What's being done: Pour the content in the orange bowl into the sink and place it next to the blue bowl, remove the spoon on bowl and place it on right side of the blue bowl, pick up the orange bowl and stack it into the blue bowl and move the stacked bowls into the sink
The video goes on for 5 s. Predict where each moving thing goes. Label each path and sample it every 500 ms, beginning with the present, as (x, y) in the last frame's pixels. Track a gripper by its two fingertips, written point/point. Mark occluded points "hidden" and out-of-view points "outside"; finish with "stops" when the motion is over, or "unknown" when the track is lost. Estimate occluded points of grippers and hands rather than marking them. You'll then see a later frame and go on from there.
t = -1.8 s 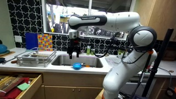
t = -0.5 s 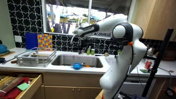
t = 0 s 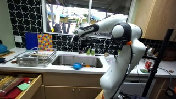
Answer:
gripper: (87, 51)/(81, 52) (90, 56)/(85, 58) (90, 60)/(85, 61) (90, 59)/(86, 61) (90, 64)/(86, 67) (88, 66)/(85, 68) (87, 65)/(85, 68) (87, 66)/(86, 67) (87, 67)/(87, 67) (86, 66)/(86, 66) (85, 63)/(85, 63)

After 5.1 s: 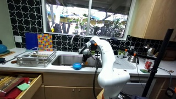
small orange bowl: (86, 63) (85, 64) (84, 63) (83, 62) (80, 59) (77, 56) (77, 56) (77, 56) (78, 57) (78, 57) (78, 58)
gripper: (85, 63)/(85, 63) (84, 63)/(84, 64) (83, 61)/(83, 61) (82, 60)/(82, 60) (80, 59)/(80, 58) (77, 54)/(77, 54) (76, 53)/(76, 53) (77, 53)/(77, 53) (77, 55)/(77, 55) (78, 57)/(77, 57) (77, 57)/(77, 57)

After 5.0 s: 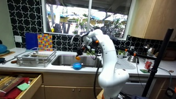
small orange bowl: (78, 58) (73, 58) (69, 60) (66, 62) (62, 64) (61, 66) stops
gripper: (77, 57)/(77, 57) (72, 57)/(72, 57) (67, 60)/(67, 60) (66, 61)/(66, 61) (62, 63)/(62, 63) (61, 66)/(61, 66) (62, 64)/(61, 65) (67, 60)/(66, 62) (73, 60)/(73, 62) (75, 60)/(75, 62) (76, 63)/(77, 64)

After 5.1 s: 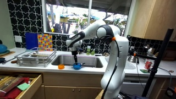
metal spoon: (79, 65) (79, 65) (80, 64) (81, 63) (83, 62) (87, 63) (90, 66) (91, 68) stops
gripper: (77, 63)/(77, 65) (76, 63)/(77, 65) (77, 65)/(77, 66) (78, 64)/(78, 65) (81, 62)/(81, 62) (87, 63)/(87, 63) (90, 67)/(90, 67) (90, 69)/(90, 69) (90, 69)/(90, 69) (89, 63)/(90, 66) (79, 55)/(78, 58)

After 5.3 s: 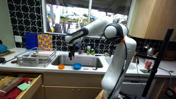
small orange bowl: (61, 67) (61, 66) (61, 66) (61, 66) (62, 64) (70, 63) (77, 61) (78, 64) (78, 66) stops
gripper: (74, 56)/(71, 60) (67, 60)/(63, 63) (64, 64)/(62, 65) (63, 63)/(63, 63) (63, 62)/(63, 62) (69, 59)/(69, 59) (78, 59)/(78, 59) (78, 62)/(78, 62) (78, 61)/(77, 63) (80, 60)/(79, 63) (79, 63)/(79, 65)

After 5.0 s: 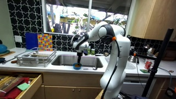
small orange bowl: (78, 66) (79, 66) (81, 65) (82, 64) (83, 63) (85, 63) (86, 66) hidden hidden hidden hidden
blue bowl: (77, 66) (78, 66) (80, 65) (82, 64) (83, 63) (84, 64) (86, 66) hidden hidden hidden hidden
gripper: (79, 63)/(79, 65) (79, 65)/(79, 65) (82, 63)/(81, 63) (85, 61)/(85, 61) (85, 61)/(85, 61) (85, 61)/(85, 61) (89, 64)/(89, 64) (87, 68)/(87, 68) (86, 70)/(86, 70) (86, 70)/(85, 70) (87, 68)/(84, 68)

